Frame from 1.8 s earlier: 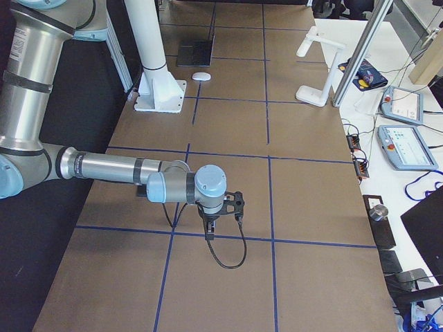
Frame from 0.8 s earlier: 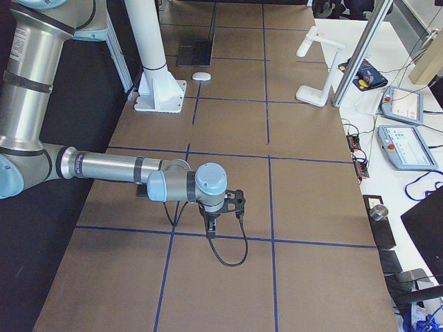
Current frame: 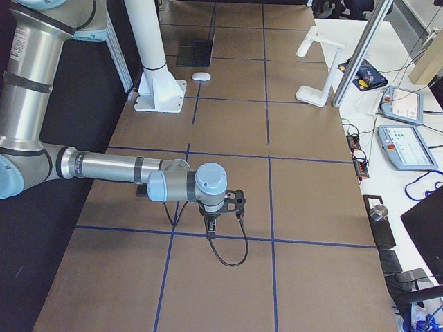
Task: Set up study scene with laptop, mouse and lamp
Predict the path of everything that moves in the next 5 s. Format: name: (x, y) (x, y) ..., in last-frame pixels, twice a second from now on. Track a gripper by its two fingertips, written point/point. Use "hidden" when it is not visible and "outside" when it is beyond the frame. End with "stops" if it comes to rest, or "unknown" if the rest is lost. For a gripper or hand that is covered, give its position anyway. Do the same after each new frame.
grey laptop: (197, 51) (197, 51) (197, 51) (197, 51) (198, 51) (199, 51) (202, 51) (212, 52) (238, 57) (261, 66) (271, 71)
robot's left gripper: outside (255, 9)/(244, 11) (235, 20)/(222, 19) (224, 29)/(212, 27) (220, 31)/(208, 29) (219, 29)/(218, 29) (222, 26)/(221, 26) (237, 21)/(236, 21) (260, 26)/(259, 26) (284, 37)/(283, 37) (295, 46)/(294, 46)

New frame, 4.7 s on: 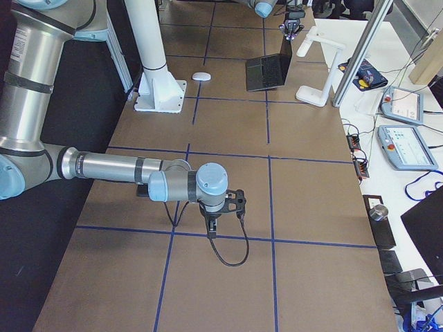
robot's left gripper: (290, 42)/(290, 42) (295, 49)/(294, 49) (300, 48)/(290, 49) (291, 35)/(281, 36) (285, 20)/(271, 23) (277, 10)/(266, 14) outside/(263, 2) outside/(259, 2) stops
robot's right gripper: (212, 209)/(212, 233) (211, 210)/(211, 234) (211, 211)/(211, 234) (211, 211)/(211, 234) (213, 209)/(213, 232) (217, 198)/(220, 221) (217, 185)/(219, 208) (209, 175)/(208, 197) (196, 174)/(193, 195) (185, 178)/(182, 199) (181, 189)/(178, 209)

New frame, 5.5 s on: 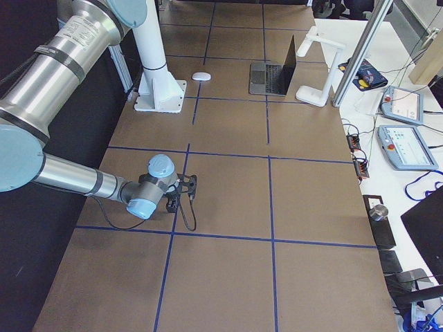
black mouse pad: (159, 186) (159, 186) (162, 182) (165, 175) (169, 169) (198, 149) (241, 120) (261, 108) (265, 106) stops
robot's left gripper: outside/(258, 2) outside/(258, 2) outside/(258, 2) outside/(258, 2) outside/(258, 2) outside/(258, 2) outside/(259, 2) outside/(259, 2) outside/(259, 1) outside/(259, 3) (257, 14)/(252, 18)
robot's right gripper: (179, 190)/(176, 209) (175, 189)/(173, 206) (174, 189)/(173, 201) (176, 188)/(176, 188) (196, 166)/(196, 167) (226, 145)/(226, 145) (260, 118)/(260, 118) (278, 105)/(278, 105) (280, 103)/(280, 104) (283, 101)/(279, 111) (283, 110)/(282, 123)

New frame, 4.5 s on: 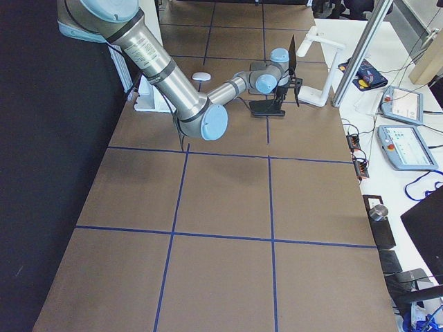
robot's left gripper: outside/(259, 3) (256, 15)/(252, 20) (245, 38)/(241, 43) (223, 59)/(220, 66) (205, 63)/(202, 71) (199, 67)/(197, 75) (201, 70)/(198, 78) stops
robot's right gripper: (283, 101)/(279, 112) (283, 111)/(282, 124) (273, 132)/(277, 147) (249, 177)/(258, 196) (224, 204)/(231, 227) (222, 206)/(228, 229) stops

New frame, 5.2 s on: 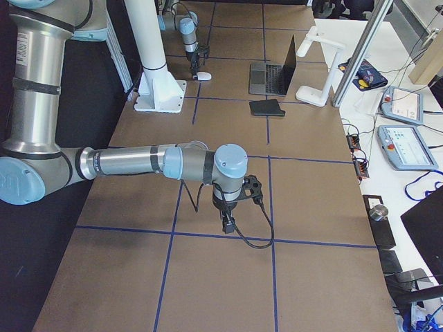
white computer mouse: (202, 76) (217, 80) (233, 83) (249, 91) (266, 106) stops
robot's left gripper: (202, 73)/(200, 78) (213, 73)/(213, 78) (233, 80)/(233, 85) (254, 91)/(256, 98) (264, 102)/(265, 109) (265, 98)/(265, 108) (256, 84)/(256, 92) (247, 52)/(243, 60) (254, 18)/(248, 24) outside outside

